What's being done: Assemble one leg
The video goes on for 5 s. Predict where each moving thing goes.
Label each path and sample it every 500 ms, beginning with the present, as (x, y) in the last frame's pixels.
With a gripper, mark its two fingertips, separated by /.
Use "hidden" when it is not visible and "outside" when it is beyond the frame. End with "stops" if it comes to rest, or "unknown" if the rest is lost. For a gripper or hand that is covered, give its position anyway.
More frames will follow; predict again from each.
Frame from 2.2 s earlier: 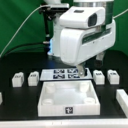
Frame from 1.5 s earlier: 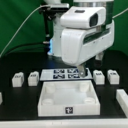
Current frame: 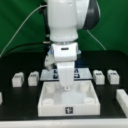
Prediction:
white square tabletop: (69, 98) (75, 100) (81, 102) (88, 104) (95, 106) (96, 106) stops
gripper: (67, 89)/(66, 83) (66, 86)/(66, 85) (66, 86)/(66, 85) (80, 91)/(79, 90) (88, 94)/(88, 93) (89, 94)/(89, 93) (89, 98)/(88, 90) (89, 99)/(87, 89) (93, 91)/(94, 82) (107, 72)/(119, 67) (107, 71)/(126, 67)

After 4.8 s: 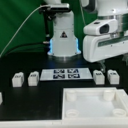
white table leg with tags: (113, 77) (113, 77) (113, 77) (113, 77) (114, 77) (115, 77) (116, 77) (116, 73) (116, 65) (117, 58) (110, 53)
gripper: (107, 72)/(123, 67) (109, 71)/outside (107, 69)/(127, 67) (109, 71)/(127, 69) (109, 75)/(127, 74) (109, 77)/(126, 76) (113, 77)/(121, 76) (113, 77)/(121, 76) (111, 67)/(120, 66) (112, 55)/(122, 54) (106, 50)/(117, 48)

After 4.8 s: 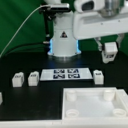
white table leg with tags: (109, 52) (112, 54) (115, 65) (119, 79) (122, 87) (120, 96) (121, 98) stops
gripper: (104, 49)/(114, 48) (106, 50)/(118, 48) (105, 59)/(116, 58) (114, 72)/(126, 70) (113, 82)/(125, 80) (112, 90)/(125, 88) (113, 92)/(125, 90) (109, 93)/outside (106, 94)/outside (107, 92)/outside (109, 92)/outside

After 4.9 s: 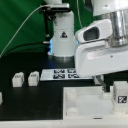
white table leg with tags: (121, 99) (119, 98) (117, 97) (118, 97) (121, 99) (122, 100) stops
gripper: (110, 92)/outside (103, 95)/outside (107, 93)/(125, 91) (111, 92)/(124, 93) (119, 91)/(125, 96) (119, 90)/(127, 99) (111, 90)/outside (111, 93)/outside (116, 92)/outside (121, 89)/(127, 95) (124, 90)/outside

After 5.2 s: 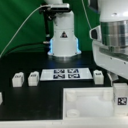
gripper: (119, 89)/outside (109, 91)/outside (111, 94)/outside (116, 92)/outside (119, 91)/(124, 97) (117, 90)/(127, 100) (109, 93)/outside (107, 97)/outside (115, 96)/outside (120, 95)/(125, 101) (119, 93)/(126, 105)

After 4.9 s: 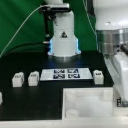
gripper: (121, 95)/(124, 102) (113, 95)/outside (110, 94)/outside (114, 95)/outside (115, 94)/(126, 98) (120, 93)/(123, 100) (122, 93)/(123, 100) (118, 92)/outside (110, 95)/outside (115, 97)/outside (117, 97)/(127, 101)

